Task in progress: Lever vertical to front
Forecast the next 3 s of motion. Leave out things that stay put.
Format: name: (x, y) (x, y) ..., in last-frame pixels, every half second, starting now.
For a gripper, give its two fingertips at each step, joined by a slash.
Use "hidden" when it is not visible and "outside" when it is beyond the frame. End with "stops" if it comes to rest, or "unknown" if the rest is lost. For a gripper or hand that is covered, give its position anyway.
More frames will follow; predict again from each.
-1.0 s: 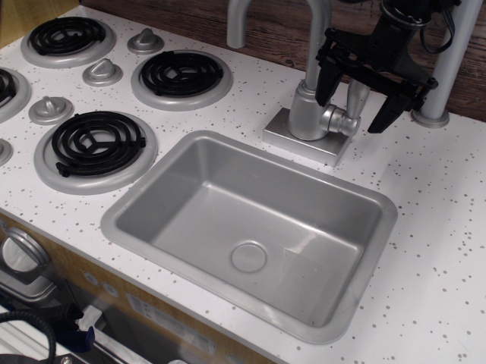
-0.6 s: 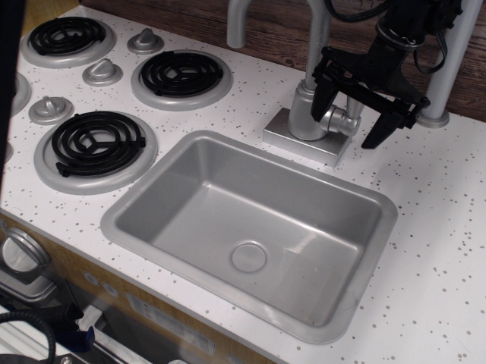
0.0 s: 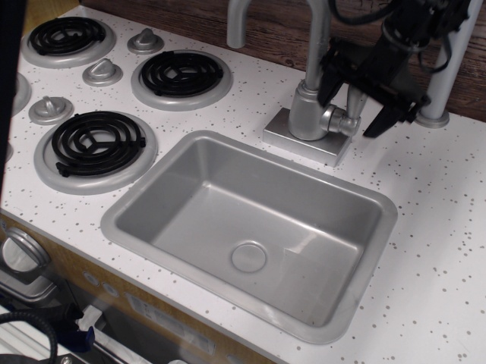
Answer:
silver faucet lever: (355, 105) (355, 105) (355, 105) (350, 114) (345, 124) (341, 134) (341, 136)
black robot gripper: (323, 105)/(368, 136) (338, 89)/(377, 118) (340, 91)/(365, 108) (332, 109)/(359, 123) (326, 129)/(352, 139) (317, 144)/(351, 158) (310, 145)/(358, 167)

